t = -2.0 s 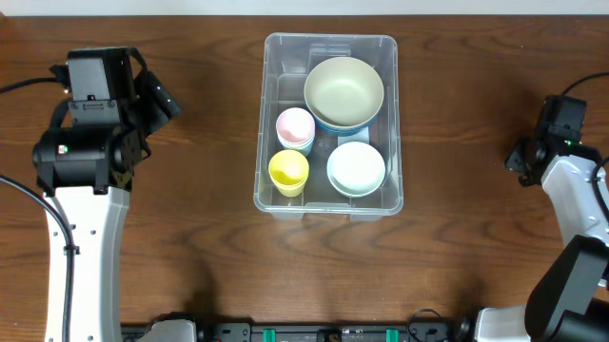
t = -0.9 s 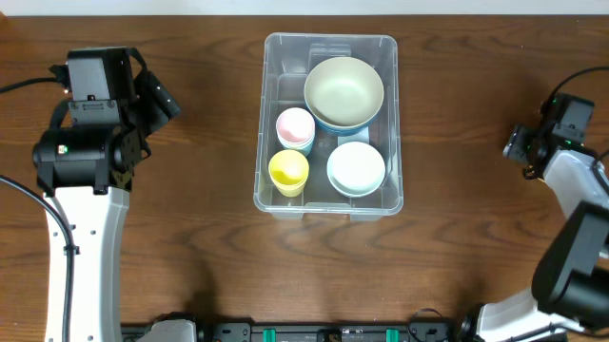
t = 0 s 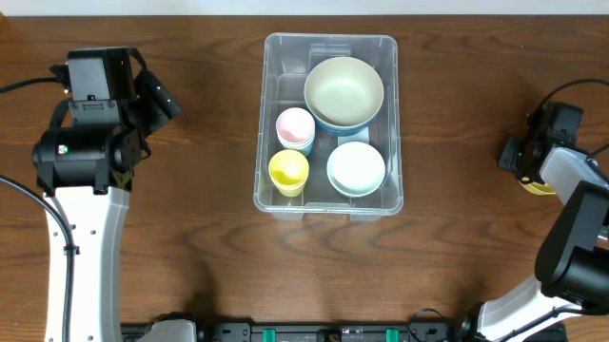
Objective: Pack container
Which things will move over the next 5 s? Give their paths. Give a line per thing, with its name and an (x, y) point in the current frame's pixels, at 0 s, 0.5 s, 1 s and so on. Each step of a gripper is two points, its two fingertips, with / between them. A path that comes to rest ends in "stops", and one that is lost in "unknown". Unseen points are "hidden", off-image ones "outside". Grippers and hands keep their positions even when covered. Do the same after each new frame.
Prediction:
robot's right gripper: (508, 156)/(516, 159) (505, 149)/(509, 151) (498, 147)/(512, 152) (498, 152)/(510, 156) (500, 154)/(514, 159) (501, 156)/(513, 160) (501, 156)/(513, 160) (503, 157)/(514, 161) stops

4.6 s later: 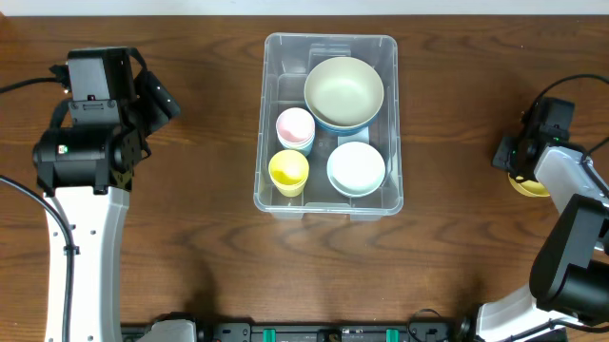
small yellow bowl: (535, 171) hidden hidden hidden hidden (356, 167) stops
robot's right gripper: (509, 158)/(509, 158) (502, 153)/(502, 153) (441, 88)/(441, 88) (343, 145)/(343, 145) (337, 167)/(338, 167) (335, 159)/(351, 148) (441, 95)/(500, 95) (458, 97)/(518, 101) (458, 97)/(518, 101) (459, 98)/(519, 102) (521, 84)/(600, 85)

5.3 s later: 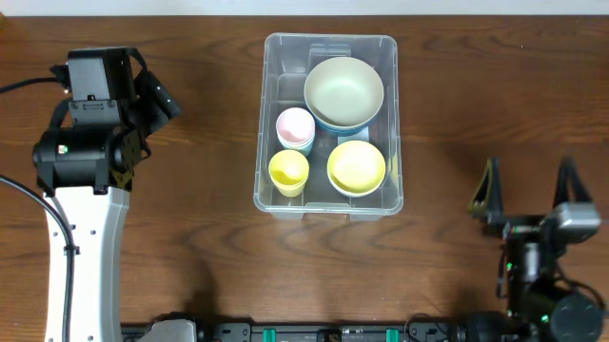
robot's left gripper: (106, 124)/(155, 92) (106, 124)/(155, 92) (106, 124)/(155, 92) (106, 124)/(155, 92) (106, 124)/(155, 92) (106, 124)/(155, 92) (106, 124)/(155, 92) (102, 128)/(152, 95) (11, 256)/(70, 218) outside outside/(112, 334)
robot's right gripper: (493, 165)/(561, 165) (468, 181)/(530, 178) (453, 182)/(509, 179) (441, 189)/(492, 187) stops

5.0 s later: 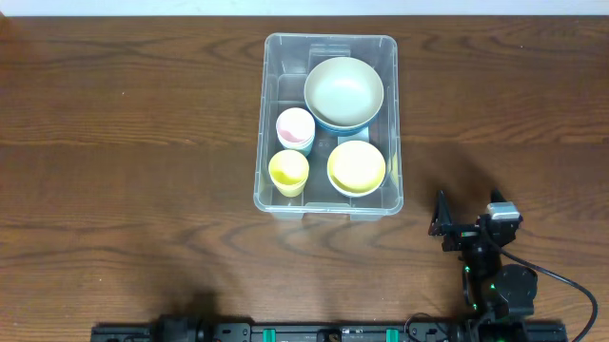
robot's left gripper: outside/(112, 334) (76, 296)/(126, 266) (127, 205)/(170, 185) (146, 198)/(193, 186) (145, 196)/(196, 188) stops

